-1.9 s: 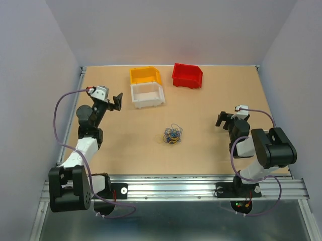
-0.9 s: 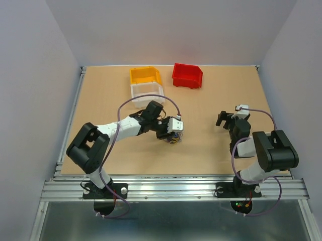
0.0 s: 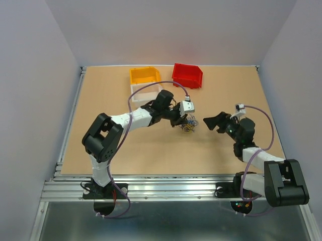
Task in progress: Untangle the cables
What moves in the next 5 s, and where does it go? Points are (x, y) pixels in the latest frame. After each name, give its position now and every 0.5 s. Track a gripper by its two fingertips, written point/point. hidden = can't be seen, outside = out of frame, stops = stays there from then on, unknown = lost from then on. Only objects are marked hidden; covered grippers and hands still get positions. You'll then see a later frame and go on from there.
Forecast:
yellow cable: (189, 126) (192, 123) (191, 123) (203, 113) (188, 125) (186, 124) (186, 124) (187, 121) (188, 118) (184, 115) (180, 113)
dark purple cable: (190, 124) (193, 122) (190, 124) (198, 114) (188, 125) (186, 125) (185, 124) (186, 122) (186, 119) (185, 117) (182, 115)
blue cable: (191, 122) (194, 120) (191, 119) (179, 111) (172, 122) (173, 122) (173, 123) (175, 124) (176, 124) (175, 124) (173, 124)
short yellow cable: (188, 128) (192, 125) (191, 125) (203, 115) (187, 129) (188, 130) (188, 130) (188, 125) (188, 120) (185, 119) (181, 119)
robot's left gripper: (188, 122)/(188, 123) (192, 122)/(192, 122) (187, 120)/(187, 120) (165, 106)/(165, 106) (171, 107)/(172, 107) (171, 109)/(172, 109) (171, 110)/(171, 110) (172, 106)/(177, 120) (178, 112)/(182, 127) (188, 119)/(189, 119) (182, 112)/(182, 112)
robot's right gripper: (203, 119)/(213, 120) (190, 131)/(198, 130) (193, 124)/(193, 124) (210, 118)/(211, 118) (214, 122)/(223, 126) (198, 125)/(209, 127) (190, 122)/(194, 122) (195, 115)/(195, 115) (194, 116)/(194, 116) (191, 119)/(191, 119) (205, 120)/(205, 120)

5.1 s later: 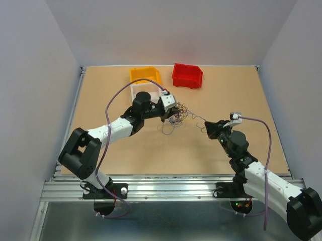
yellow cable: (179, 111) (180, 115) (181, 119) (181, 117) (174, 107) (162, 101) (169, 107) (172, 109) (174, 101) (175, 89) (176, 78)
dark purple cable: (182, 114) (178, 118) (176, 123) (180, 122) (190, 117) (191, 120) (178, 120) (173, 120) (174, 119) (176, 116) (177, 113)
blue cable: (172, 124) (171, 127) (171, 130) (174, 129) (187, 124) (201, 124) (190, 126) (185, 129) (186, 130) (191, 128) (195, 127)
short yellow cable: (180, 119) (180, 121) (180, 123) (182, 122) (191, 121) (201, 128) (195, 129) (195, 132) (199, 134) (204, 135) (207, 136)
robot's left gripper: (180, 110)/(180, 110) (180, 113)/(180, 114) (182, 119)/(182, 119) (182, 122)/(182, 122) (166, 103)/(166, 103) (153, 93)/(153, 93) (163, 102)/(163, 102) (165, 105)/(165, 105) (165, 106)/(166, 107) (156, 94)/(168, 109) (165, 99)/(174, 114)
robot's right gripper: (206, 121)/(206, 121) (191, 129)/(199, 125) (183, 131)/(189, 126) (181, 124)/(181, 124) (210, 117)/(210, 117) (220, 120)/(230, 128) (193, 125)/(205, 122) (178, 125)/(186, 116) (177, 110)/(177, 110) (181, 75)/(181, 75) (176, 83)/(176, 83)

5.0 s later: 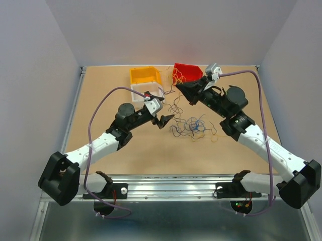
yellow cable: (176, 78) (189, 86) (203, 94) (218, 100) (207, 104) (182, 112) (174, 114) (173, 115) (170, 112) (148, 82) (146, 68)
dark purple cable: (177, 113) (174, 115) (170, 116) (172, 121) (182, 134) stops
robot's left gripper: (165, 99)/(174, 114) (168, 104)/(168, 104) (150, 91)/(150, 91) (160, 95)/(160, 95) (173, 104)/(178, 120) (163, 101)/(171, 118) (162, 100)/(170, 117) (167, 102)/(173, 120) (170, 106)/(170, 106) (145, 69)/(145, 69) (144, 55)/(144, 55)
robot's right gripper: (176, 83)/(176, 83) (178, 91)/(178, 91) (196, 94)/(196, 94) (233, 99)/(233, 99) (204, 103)/(204, 103) (179, 115)/(179, 115) (177, 114)/(177, 114) (174, 116)/(174, 116) (174, 116)/(175, 114) (174, 111)/(183, 100) (161, 111)/(171, 102)

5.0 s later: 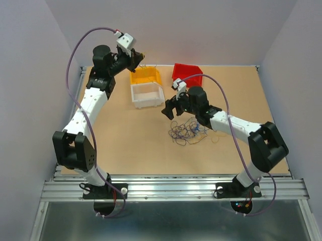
yellow cable: (146, 68) (133, 43) (134, 49) (133, 51) (132, 52) (142, 81) (145, 89) (148, 95) (147, 91) (147, 91) (147, 94)
dark purple cable: (182, 134) (175, 126) (173, 124) (172, 124) (171, 124) (171, 131) stops
robot's left gripper: (144, 55)/(144, 55) (125, 27)/(125, 27) (126, 35)/(126, 35) (126, 36)/(126, 36) (126, 38)/(126, 38) (138, 69)/(138, 69) (144, 78)/(144, 78) (144, 86)/(144, 86) (144, 82)/(144, 82) (143, 77)/(143, 77) (141, 84)/(141, 84)
robot's right gripper: (161, 111)/(171, 102) (163, 111)/(166, 108) (162, 114)/(168, 106) (153, 115)/(158, 107) (148, 107)/(148, 107) (150, 99)/(150, 99) (149, 100)/(149, 100) (150, 89)/(150, 89) (147, 81)/(147, 81) (148, 82)/(148, 82) (147, 90)/(147, 89)

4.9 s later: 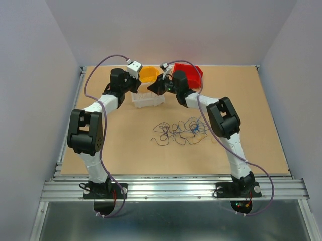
robot's left gripper: (141, 83)/(141, 83) (141, 86)/(141, 86) (141, 87)/(141, 87) (141, 90)/(144, 92) (141, 84)/(145, 87) (138, 84)/(143, 87) (139, 85)/(144, 88) (147, 91)/(152, 94) (145, 91)/(150, 94) (146, 91)/(150, 93) (145, 90)/(145, 90)
robot's right gripper: (147, 88)/(147, 88) (148, 94)/(153, 91) (152, 91)/(157, 88) (154, 90)/(154, 90) (149, 87)/(149, 87) (145, 82)/(145, 82) (147, 85)/(147, 85) (147, 87)/(147, 87) (148, 85)/(148, 85) (147, 82)/(147, 82) (147, 86)/(151, 87)

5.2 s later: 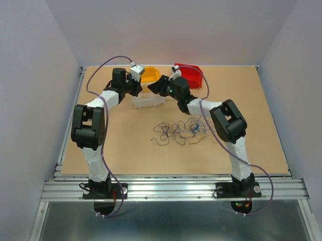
dark purple cable: (171, 133) (171, 133) (171, 133) (171, 133) (171, 133) (171, 133) (171, 132) (170, 129) (169, 125) (164, 105) (162, 79)
robot's left gripper: (142, 89)/(142, 89) (143, 91)/(143, 91) (142, 97)/(142, 97) (139, 96)/(142, 99) (138, 89)/(144, 93) (137, 87)/(148, 97) (167, 115)/(171, 129) (163, 129)/(164, 133) (161, 113)/(161, 113) (157, 86)/(157, 86) (147, 36)/(147, 36)
robot's right gripper: (148, 86)/(154, 87) (155, 85)/(161, 85) (163, 87)/(168, 88) (158, 93)/(163, 92) (157, 92)/(162, 91) (169, 93)/(181, 90) (188, 100)/(203, 99) (196, 97)/(211, 97) (194, 100)/(207, 99) (180, 104)/(191, 100) (170, 116)/(178, 110)

